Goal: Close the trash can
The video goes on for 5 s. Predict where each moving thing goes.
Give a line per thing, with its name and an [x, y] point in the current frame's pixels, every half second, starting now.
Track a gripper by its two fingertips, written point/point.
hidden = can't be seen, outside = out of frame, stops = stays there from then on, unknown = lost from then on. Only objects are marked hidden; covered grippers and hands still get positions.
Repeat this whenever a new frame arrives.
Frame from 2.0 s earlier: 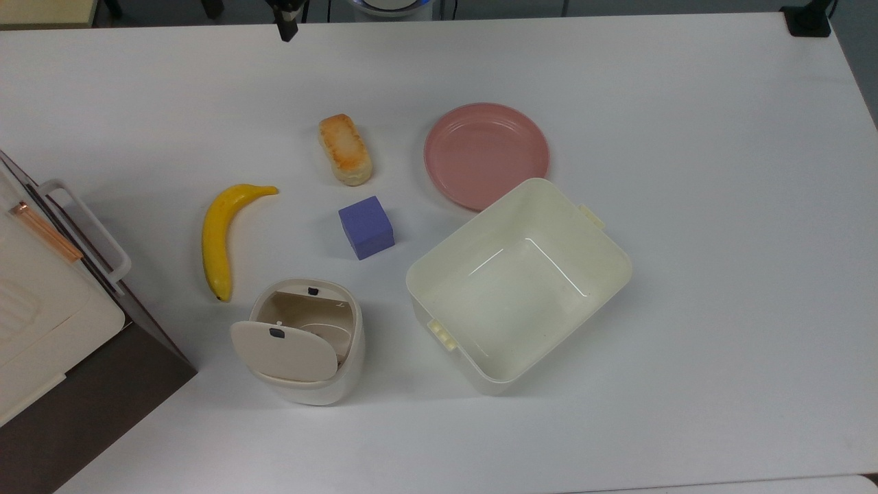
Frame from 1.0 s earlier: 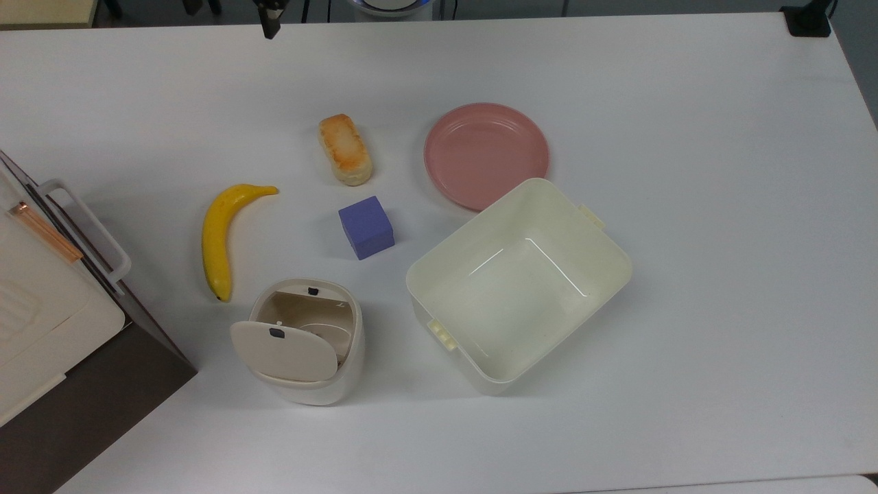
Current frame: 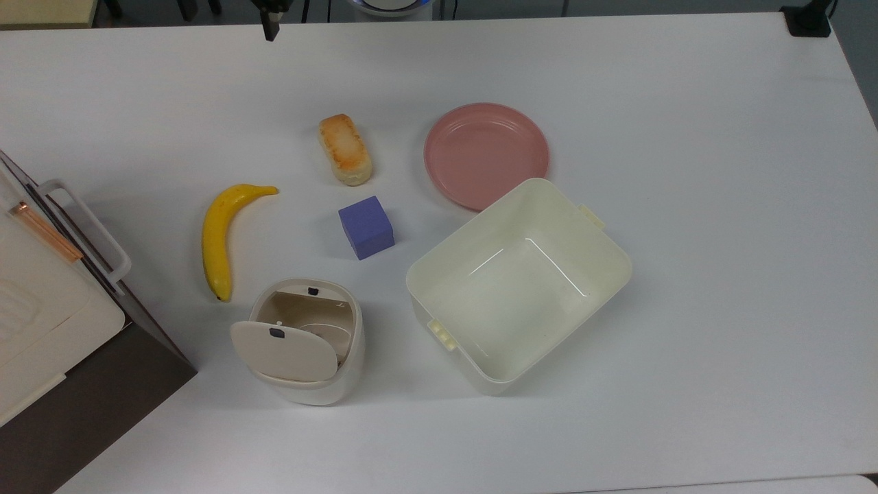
gripper: [195, 21]/[269, 39] [196, 26]/[272, 40] [204, 30]/[281, 44] [211, 36]/[283, 47] [254, 98]/[266, 100] [255, 183]/[255, 184] [246, 271]/[247, 272] [253, 300]/[254, 300] [238, 320]/[239, 320] [237, 337]/[238, 337] [250, 347]/[250, 347]

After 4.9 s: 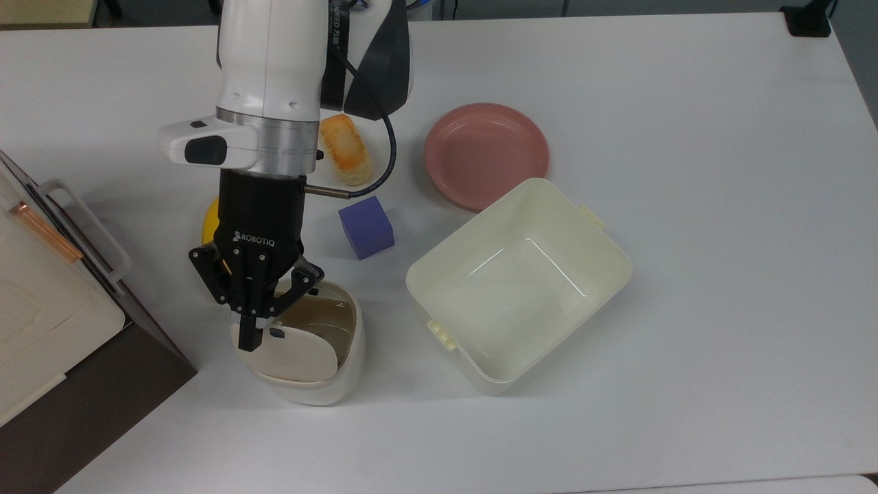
gripper: [249, 347]/[250, 347] [258, 350]/[259, 351] [264, 352]/[265, 352] [272, 349]/[272, 349] [267, 324]/[268, 324] [276, 305]/[276, 305] [281, 300]/[282, 300] [282, 286]/[282, 286] [281, 280]/[282, 280] [280, 279]/[281, 279] [286, 284]/[287, 284]

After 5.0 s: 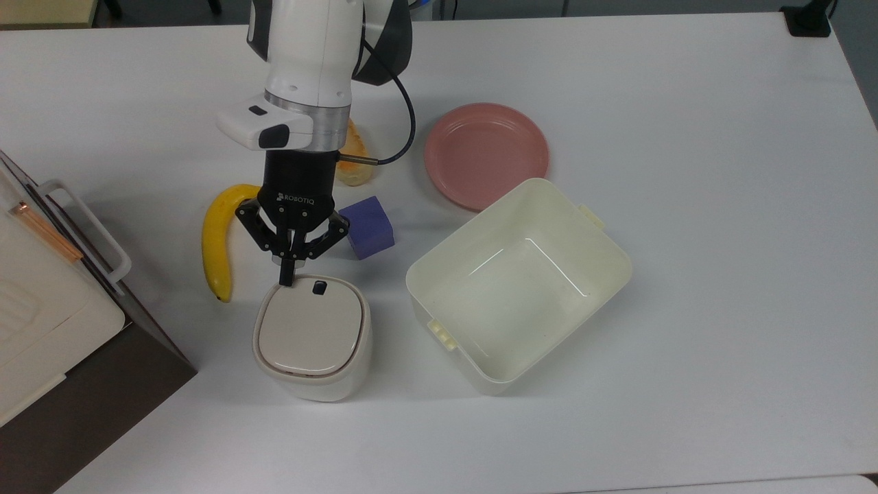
small beige trash can: [313, 338] [315, 345] [318, 353] [324, 364] [329, 375] [332, 389] [339, 398] [344, 406] stops
gripper: [286, 285]/[287, 285] [287, 292]/[288, 292] [290, 300]/[291, 301] [291, 303]/[292, 303] [306, 319]/[306, 320] [300, 332]/[300, 332] [308, 341]/[309, 341] [321, 351]/[322, 351] [317, 352]/[317, 352] [317, 352]/[318, 352] [325, 352]/[326, 352]

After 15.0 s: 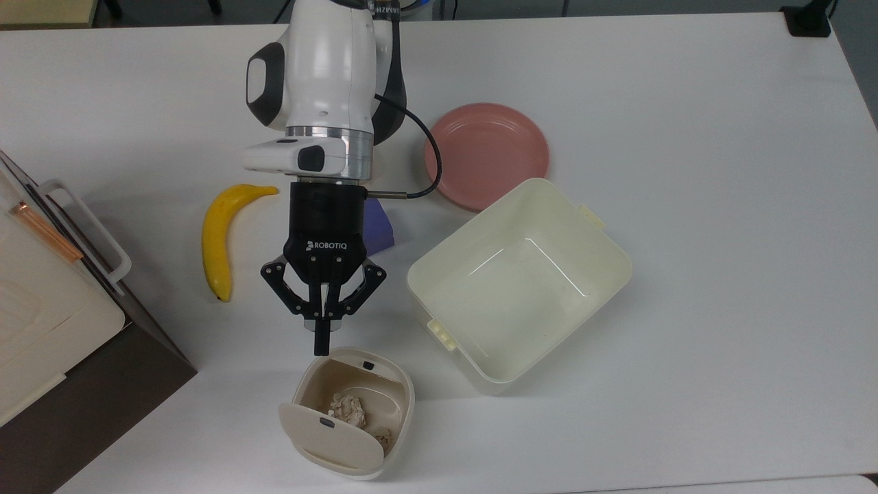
gripper: [321, 355]/[322, 355] [316, 355]/[317, 355] [297, 360]/[298, 360] [313, 382]/[314, 382] [341, 408]/[342, 408] [345, 411]/[346, 411] [327, 407]/[328, 407] [289, 385]/[343, 386] [284, 345]/[375, 347] [307, 292]/[387, 295] [290, 282]/[363, 292]

